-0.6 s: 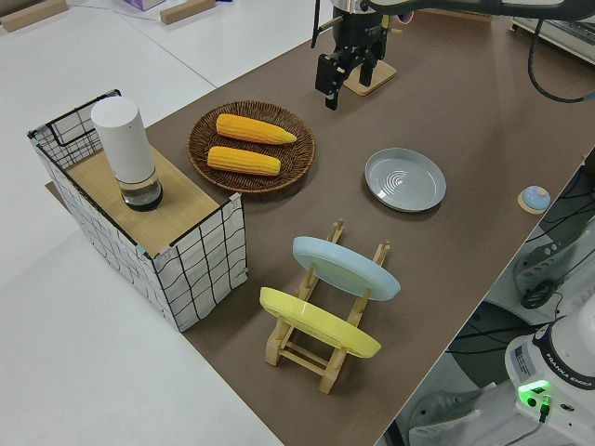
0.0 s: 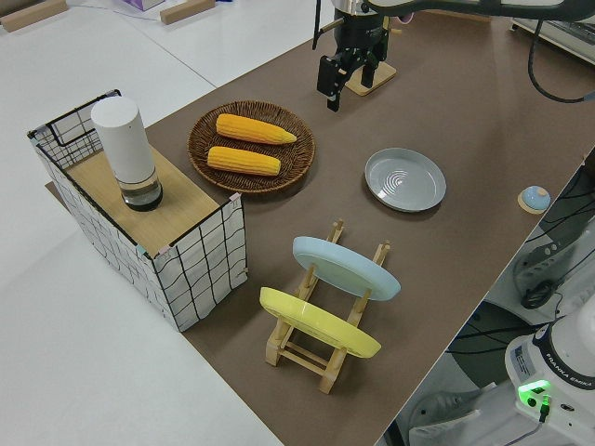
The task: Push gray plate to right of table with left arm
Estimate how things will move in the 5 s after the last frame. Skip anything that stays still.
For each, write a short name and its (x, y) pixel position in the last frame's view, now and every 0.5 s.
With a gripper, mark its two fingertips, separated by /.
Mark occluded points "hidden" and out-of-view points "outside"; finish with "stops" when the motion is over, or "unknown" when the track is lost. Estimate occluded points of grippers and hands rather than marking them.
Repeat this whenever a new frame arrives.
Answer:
gray plate: (405, 179) (405, 179) (405, 179) (405, 179) (405, 179) (405, 179) (405, 181) (411, 176) (420, 170) (437, 155) (455, 139)
black robot gripper: (334, 109)/(367, 85) (348, 138)/(379, 116) (362, 168)/(391, 146) (375, 197)/(401, 176) (376, 206)/(396, 190) (378, 215)/(390, 204) (383, 213)/(390, 207) (392, 205)/(397, 200) (401, 194)/(407, 190) (421, 178)/(426, 175) (442, 162)/(446, 159)

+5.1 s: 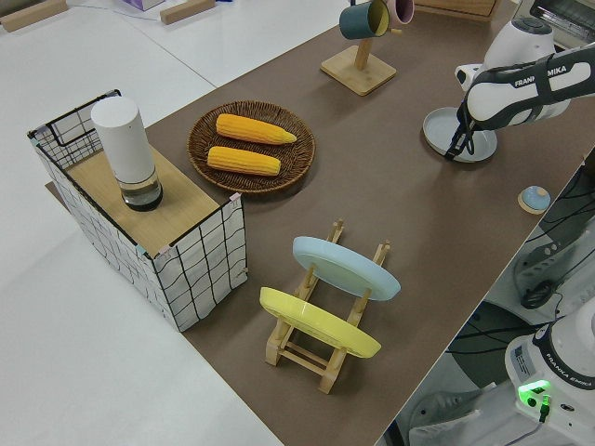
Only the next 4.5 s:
gray plate: (459, 135) (475, 115) (485, 106) (495, 99) (503, 93) stops
black robot gripper: (448, 158)/(452, 154) (467, 137)/(471, 134) (480, 129)/(483, 126) (490, 125)/(494, 122) (496, 118)/(500, 115) (474, 98)/(478, 95) (452, 78)/(457, 75) (425, 70)/(434, 65) (391, 78)/(411, 67) (356, 86)/(388, 69)

